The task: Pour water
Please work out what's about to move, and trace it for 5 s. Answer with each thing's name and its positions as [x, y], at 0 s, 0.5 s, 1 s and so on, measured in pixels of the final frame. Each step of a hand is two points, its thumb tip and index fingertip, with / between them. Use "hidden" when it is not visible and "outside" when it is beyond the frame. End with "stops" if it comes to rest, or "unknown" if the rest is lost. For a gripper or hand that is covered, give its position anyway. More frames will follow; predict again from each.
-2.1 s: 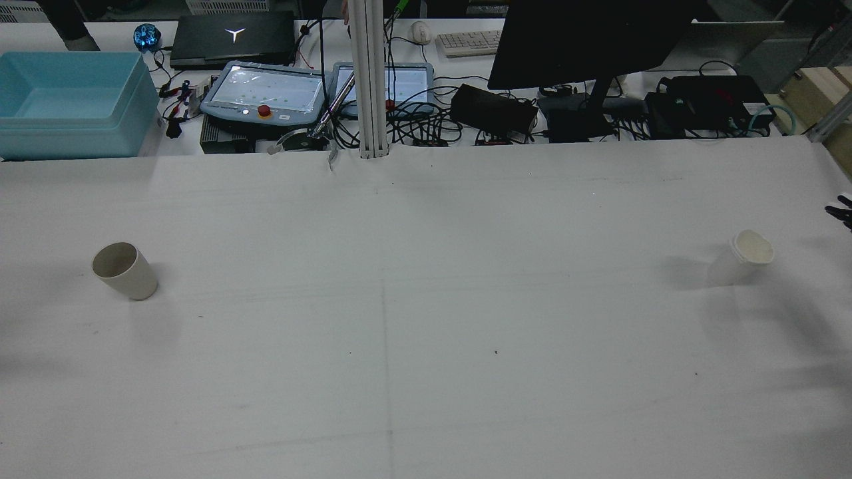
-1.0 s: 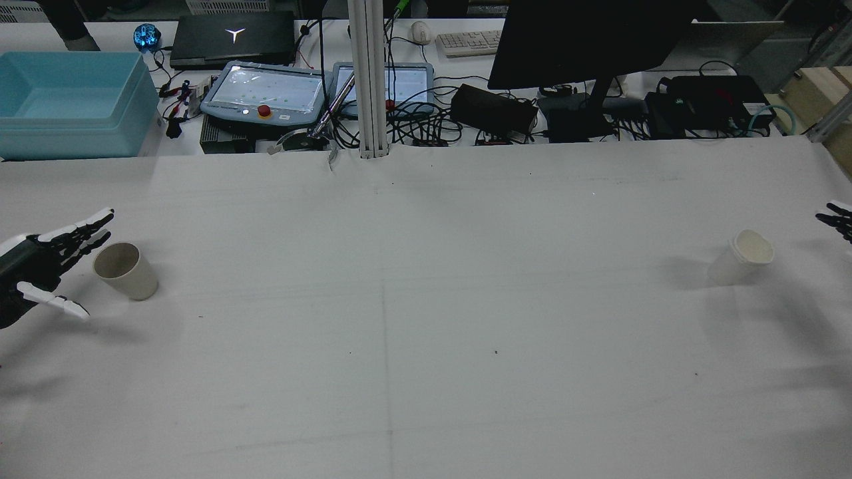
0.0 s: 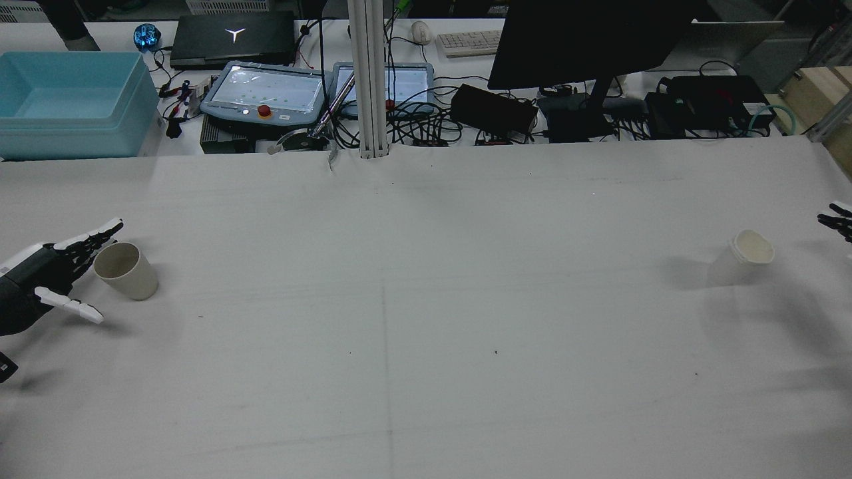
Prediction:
left robot hand: [104, 319]/[122, 222] [120, 310]/[137, 217] [130, 304]/[145, 215] [139, 304]/[146, 234] [148, 298]/[148, 244] [151, 290]/[149, 242] [151, 284]/[148, 241] [151, 280]/[147, 241] [149, 281]/[146, 241] [146, 281]/[142, 242] [142, 281]/[136, 241]
right robot hand: [848, 257]/[829, 204] [849, 259]/[831, 206] [851, 260]/[834, 207] [851, 262]/[837, 210] [851, 262]/[841, 211] [832, 265]/[822, 212] [801, 269]/[791, 214] [774, 276]/[766, 215] [761, 272]/[754, 214] [743, 269]/[735, 211] [734, 269]/[723, 217]

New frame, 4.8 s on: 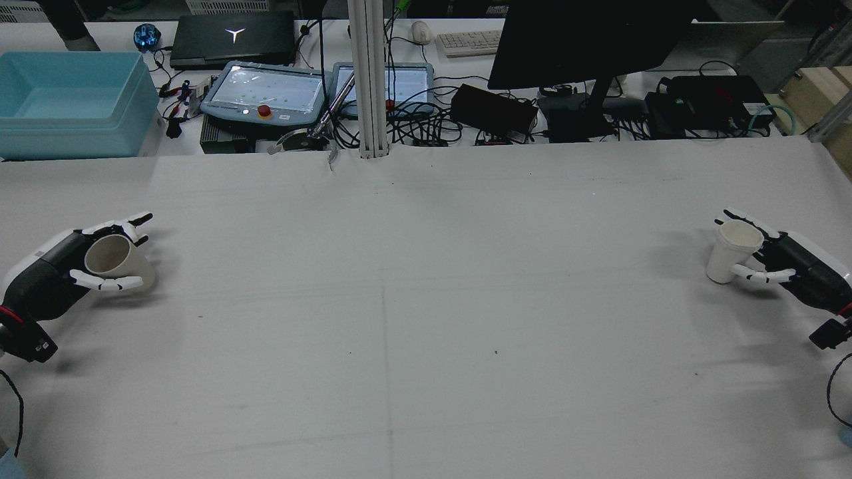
beige paper cup: [120, 263] [118, 264] [117, 265] [117, 265] [130, 262] [218, 260] [297, 256] [349, 248] [395, 238] [408, 231] [373, 231]
white paper cup: [733, 250] [738, 254] [747, 262] [759, 257] [758, 220] [748, 119] [710, 56] [599, 91] [496, 139] [492, 155] [643, 105]
left robot hand: [142, 281]/[137, 241] [141, 281]/[135, 242] [140, 281]/[135, 242] [141, 281]/[136, 242] [154, 280]/[149, 240] [242, 282]/[240, 240] [321, 281]/[320, 238] [373, 272]/[372, 228] [420, 261]/[419, 216] [433, 254]/[433, 206] [398, 255]/[398, 208]
right robot hand: [732, 267]/[724, 210] [736, 272]/[721, 227] [742, 279]/[721, 237] [743, 268]/[723, 228] [738, 232]/[717, 188] [722, 139]/[697, 95] [684, 82]/[657, 35] [589, 118]/[563, 67] [501, 166]/[474, 114] [498, 180]/[471, 127] [622, 130]/[602, 73]
human hand: outside outside outside outside outside outside outside outside [459, 17]/[454, 36] outside [443, 3]/[441, 12]

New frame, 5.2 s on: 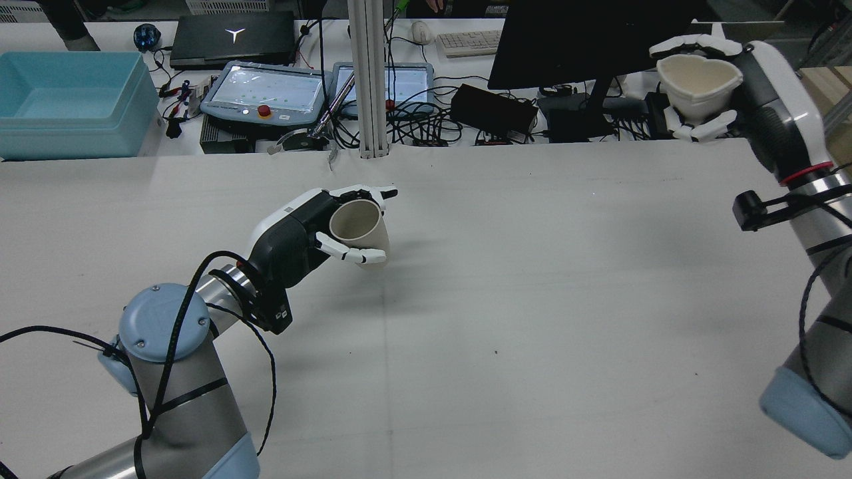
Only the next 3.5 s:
beige paper cup: [359, 232] [242, 218] [172, 203] [146, 231] [116, 261] [102, 272] [97, 274] [93, 275]
white paper cup: [699, 87] hidden hidden [843, 188] [815, 199] [815, 203] [774, 201] [736, 200]
left robot hand: [385, 255]/[385, 209] [265, 238]/[264, 193] [194, 223]/[190, 178] [168, 252]/[166, 208] [138, 280]/[137, 241] [123, 294]/[120, 251] [112, 300]/[121, 233] [102, 306]/[121, 216]
right robot hand: [667, 110]/[650, 53] outside outside [826, 195]/[814, 167] [793, 206]/[781, 177] [789, 211]/[779, 180] [772, 223]/[775, 166] [756, 233]/[771, 154]
human hand: [443, 3]/[441, 12] [435, 28]/[426, 33] [433, 33]/[425, 38] [433, 33]/[425, 39] [434, 32]/[425, 37] [442, 19]/[432, 19] outside outside

